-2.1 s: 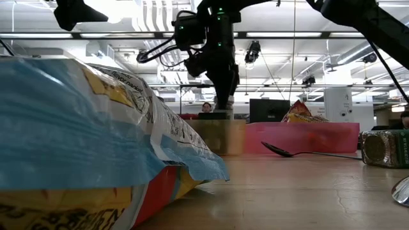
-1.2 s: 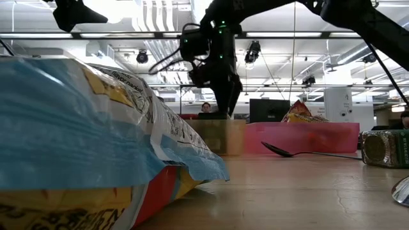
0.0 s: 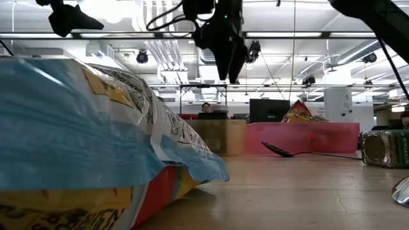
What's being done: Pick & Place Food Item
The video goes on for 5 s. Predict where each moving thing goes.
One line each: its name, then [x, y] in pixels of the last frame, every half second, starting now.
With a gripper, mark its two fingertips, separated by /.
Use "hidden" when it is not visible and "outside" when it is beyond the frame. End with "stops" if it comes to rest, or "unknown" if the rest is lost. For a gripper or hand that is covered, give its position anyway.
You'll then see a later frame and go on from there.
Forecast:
long metal spoon: [311, 153] [311, 153] [311, 153] [311, 153] [311, 153] [311, 153] [311, 151] [305, 136] [274, 85] [222, 31] [182, 6]
robot's left gripper: [104, 28]/outside [104, 33]/[100, 4] [104, 33]/[100, 4] [106, 30]/[102, 1] [106, 31]/[103, 2] [106, 31]/[103, 2] [106, 31]/[102, 3] [107, 31]/[105, 4] [117, 25]/outside [141, 8]/outside outside
robot's right gripper: [224, 80]/[233, 84] [249, 79]/[255, 79] [281, 106]/[291, 108] [302, 142]/[312, 137] [307, 153]/[313, 149] [309, 157]/[313, 155] [309, 156]/[310, 156] [295, 140]/[295, 140] [255, 87]/[255, 87] [210, 12]/[210, 12] outside

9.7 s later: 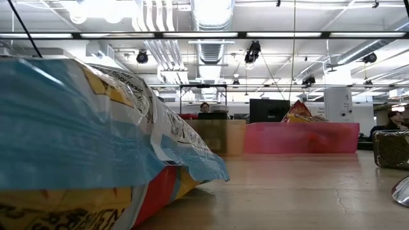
robot's left gripper: outside outside outside outside outside outside outside outside outside [122, 36]/[122, 36] [126, 93]/[126, 93]
robot's right gripper: outside outside outside outside outside outside outside outside outside outside/[186, 6] [202, 26]/[211, 37]

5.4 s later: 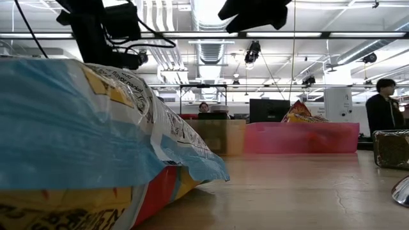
robot's left gripper: [117, 113]/[117, 113] [107, 136]/[107, 136] [101, 145]/[101, 145] [106, 140]/[108, 139] [101, 134]/[105, 131] [109, 114]/[113, 109] [103, 95]/[103, 87] [108, 59]/[98, 44] [97, 88]/[69, 78] [100, 151]/[56, 157] [101, 165]/[59, 174]
robot's right gripper: [219, 19]/[226, 31] [236, 10]/[242, 26] [237, 11]/[243, 27] [238, 10]/[243, 26] stops

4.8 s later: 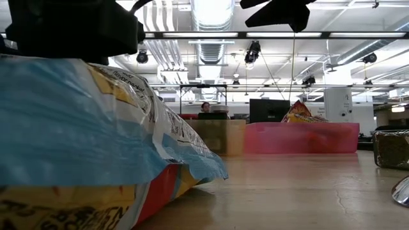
robot's left gripper: [103, 164]/[58, 174] [89, 175]/[65, 180] [78, 178]/[77, 178] [95, 128]/[95, 128] [104, 67]/[104, 67] [92, 71]/[92, 71] [89, 109]/[89, 109] [88, 128]/[88, 128] [86, 141]/[86, 141] [84, 147]/[84, 147] [84, 146]/[84, 147]

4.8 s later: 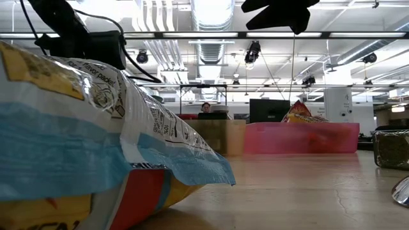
robot's left gripper: [83, 147]/[83, 148] [90, 137]/[90, 136] [85, 108]/[86, 105] outside outside outside outside outside outside outside outside
robot's right gripper: [242, 12]/[246, 28] [242, 12]/[246, 28] [242, 11]/[246, 28] [243, 12]/[246, 27] [240, 5]/[242, 19] stops

